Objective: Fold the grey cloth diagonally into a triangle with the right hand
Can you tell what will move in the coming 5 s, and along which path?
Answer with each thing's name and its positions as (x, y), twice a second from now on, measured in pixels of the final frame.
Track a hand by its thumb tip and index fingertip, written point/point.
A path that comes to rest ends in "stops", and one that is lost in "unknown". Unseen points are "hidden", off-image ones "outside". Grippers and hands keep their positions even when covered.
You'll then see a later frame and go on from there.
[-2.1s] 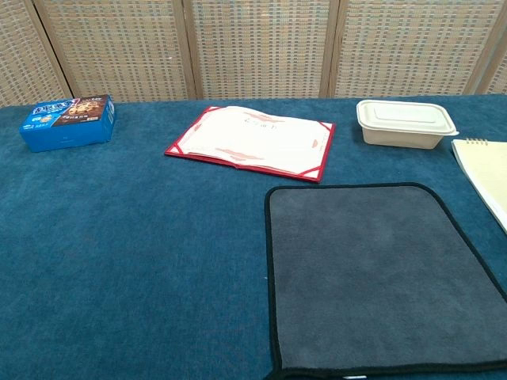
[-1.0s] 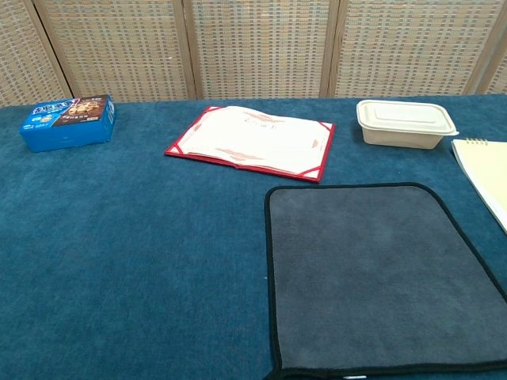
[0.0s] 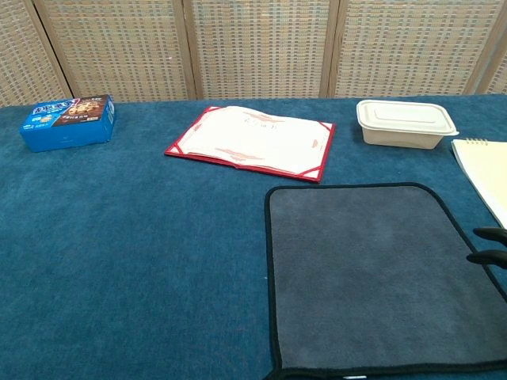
grey and green cloth: (379, 281) (379, 281) (379, 281) (378, 281) (377, 279) (375, 279) (375, 278) (371, 275) (353, 267) (345, 260) (341, 257)
five-fingered robot hand: (505, 363)/(467, 258) (505, 367)/(455, 260) (504, 365)/(446, 257) (497, 354)/(450, 266) (491, 332)/(475, 296) (494, 325)/(501, 314) (492, 319)/(500, 310) (471, 291)/(475, 280) (414, 239)/(417, 228) (372, 210)/(374, 201) (348, 207)/(350, 199)

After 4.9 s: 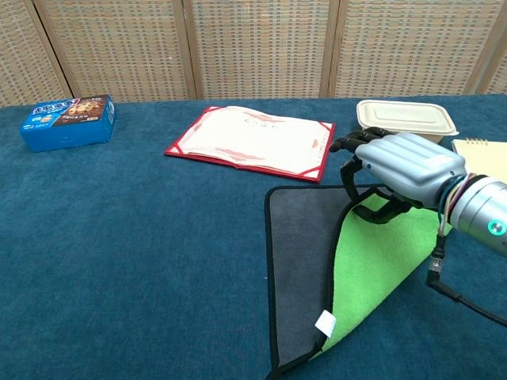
grey and green cloth: (342, 258) (336, 255) (333, 251) (330, 249) (329, 248) (328, 247) stops
five-fingered robot hand: (353, 208)/(356, 199) (326, 204)/(328, 196) (314, 193)/(316, 185) (304, 187)/(305, 179) (297, 188)/(298, 180) (294, 187)/(296, 179) (295, 186)/(296, 178) (296, 188)/(299, 181) (303, 194)/(285, 163) (319, 188)/(297, 148) (440, 199)/(403, 127)

